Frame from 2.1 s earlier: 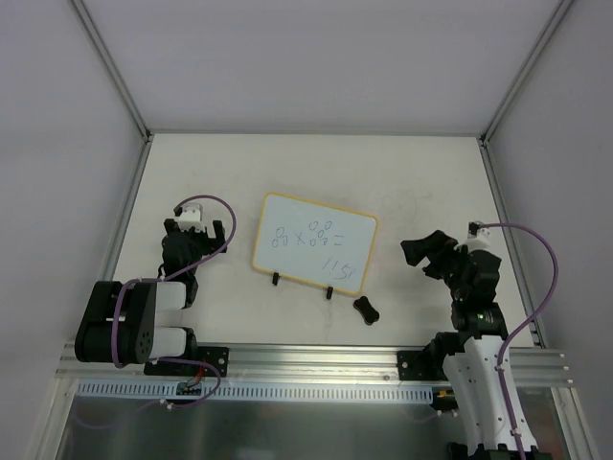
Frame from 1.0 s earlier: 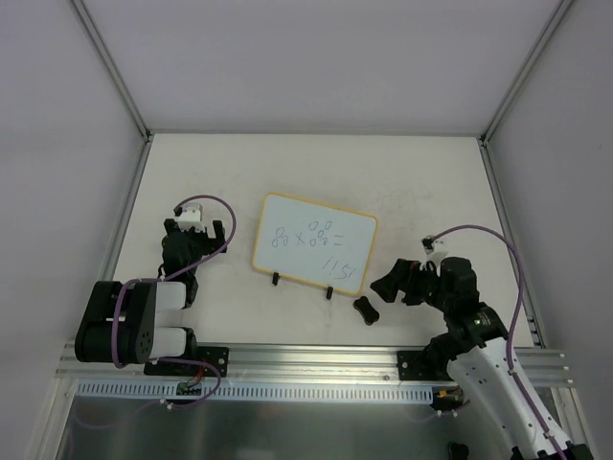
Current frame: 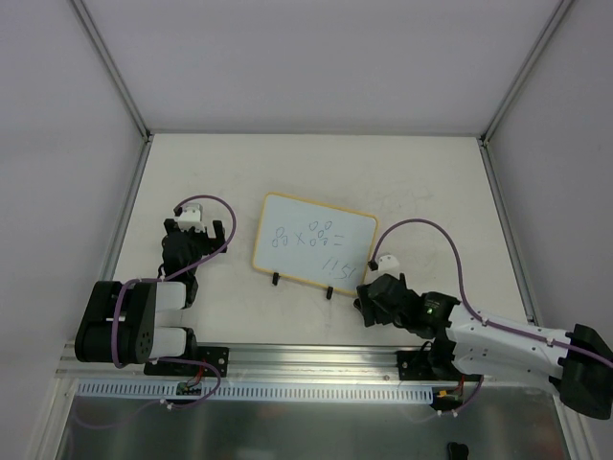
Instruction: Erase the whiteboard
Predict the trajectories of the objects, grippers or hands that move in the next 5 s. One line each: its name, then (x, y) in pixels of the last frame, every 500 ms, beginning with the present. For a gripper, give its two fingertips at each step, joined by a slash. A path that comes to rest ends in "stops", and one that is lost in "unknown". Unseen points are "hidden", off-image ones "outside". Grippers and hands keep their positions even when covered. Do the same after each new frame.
black bone-shaped eraser: (366, 310) (366, 310) (357, 318) hidden hidden (254, 308) stops
robot's left gripper: (190, 226)/(222, 227) (190, 226)/(222, 227) (190, 226)/(222, 227) (190, 226)/(222, 227) (190, 226)/(222, 227) (190, 226)/(222, 227) (190, 226)/(222, 227) (192, 221)/(223, 223) (181, 213)/(215, 212) (192, 231)/(219, 221) (213, 244)/(234, 235)
robot's right gripper: (363, 311)/(386, 304) (362, 313)/(376, 308) (355, 323)/(363, 320) (306, 320)/(313, 315) (267, 314)/(273, 309) (256, 309)/(266, 302) (256, 309)/(275, 294) (322, 264)/(342, 255) (358, 250)/(382, 246) (370, 246)/(395, 245) (361, 242)/(380, 237)

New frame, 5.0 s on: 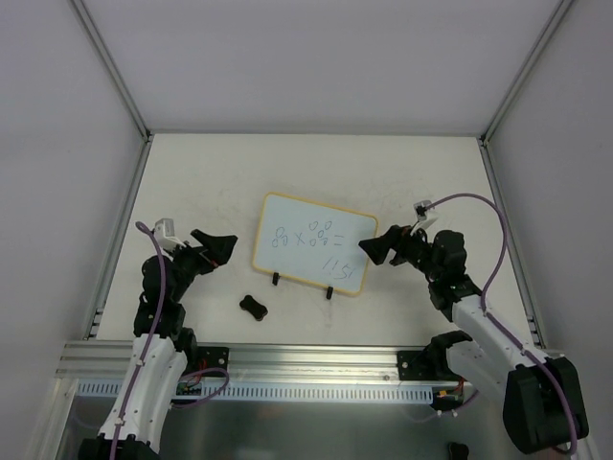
robot's left gripper: (213, 244)/(234, 235) (219, 255)/(238, 247) (220, 261)/(240, 253) (224, 265)/(243, 258) (228, 269)/(245, 263) (233, 283)/(249, 271) (217, 258)/(243, 245) (225, 279)/(259, 284) (231, 288)/(265, 292) (231, 297)/(265, 291) (230, 313)/(256, 288)
robot's right gripper: (361, 242)/(380, 237) (367, 237)/(378, 235) (360, 244)/(365, 243) (355, 240)/(356, 240) stops

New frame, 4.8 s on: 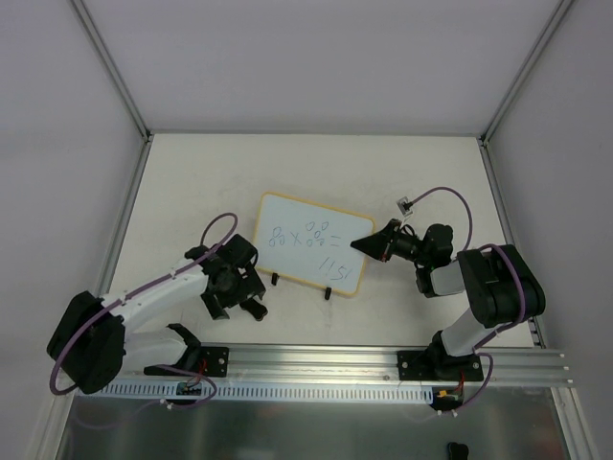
black bone-shaped eraser: (254, 308) (254, 308) (254, 308) (254, 308) (255, 308) (253, 292) (256, 260) (266, 239) (268, 238) (266, 240) (290, 247)
robot's left gripper: (229, 315)/(260, 297) (231, 319)/(252, 290) (235, 321)/(253, 293) (245, 313)/(257, 295) (249, 310)/(255, 303) (251, 294)/(258, 287) (247, 252)/(256, 250) (262, 228)/(271, 228) (265, 233)/(274, 234) (264, 234)/(272, 235) (286, 241)/(294, 243)

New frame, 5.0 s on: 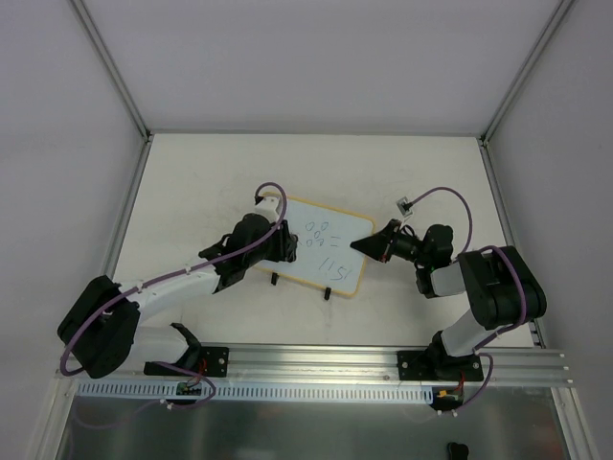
black bone-shaped eraser: (290, 247) (291, 249) (278, 241) (290, 248) (284, 248) (268, 268) (261, 306) (257, 321) stops
robot's left gripper: (287, 241)/(294, 243) (284, 239)/(292, 240) (263, 230)/(271, 231) (290, 244)/(298, 246) (283, 237)/(292, 239) (266, 251)/(275, 252) (258, 306)/(267, 306) (255, 316)/(264, 316) stops

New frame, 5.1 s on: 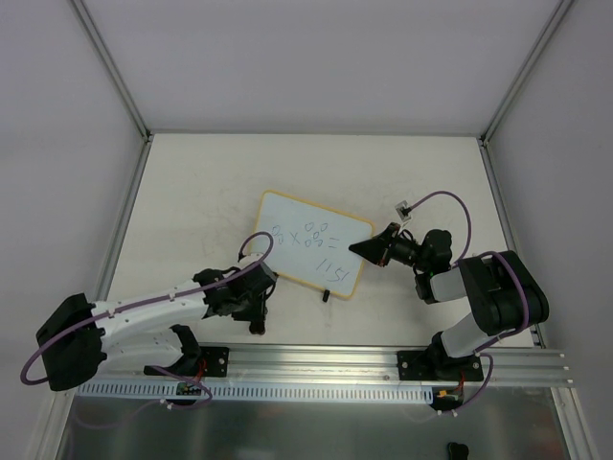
black bone-shaped eraser: (258, 320) (256, 256) (260, 242) (264, 238) (267, 237) (288, 242) (303, 245) (275, 243) (278, 244) (315, 255) (279, 225)
robot's left gripper: (255, 315)/(264, 316) (248, 246)/(257, 245) (255, 235)/(263, 235) (260, 229)/(268, 229) (264, 227)/(272, 228) (285, 235)/(292, 237) (307, 233)/(315, 235) (267, 234)/(275, 235) (270, 235)/(278, 236) (314, 245)/(321, 247) (275, 216)/(283, 216)

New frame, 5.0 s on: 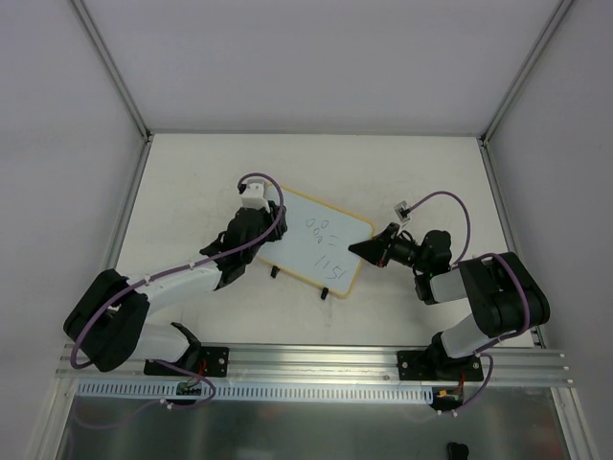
black bone-shaped eraser: (279, 225) (272, 223) (313, 226) (339, 240) (325, 238) (309, 236) (332, 255) (304, 251) (290, 251) (327, 273) (344, 282)
robot's left gripper: (275, 215)/(283, 216) (270, 214)/(277, 214) (312, 217)/(320, 219) (338, 230)/(346, 232) (322, 228)/(329, 230) (302, 224)/(309, 226) (338, 249)/(346, 252) (305, 241)/(312, 242) (284, 242)/(291, 243) (328, 264)/(336, 267) (341, 271)/(349, 275)

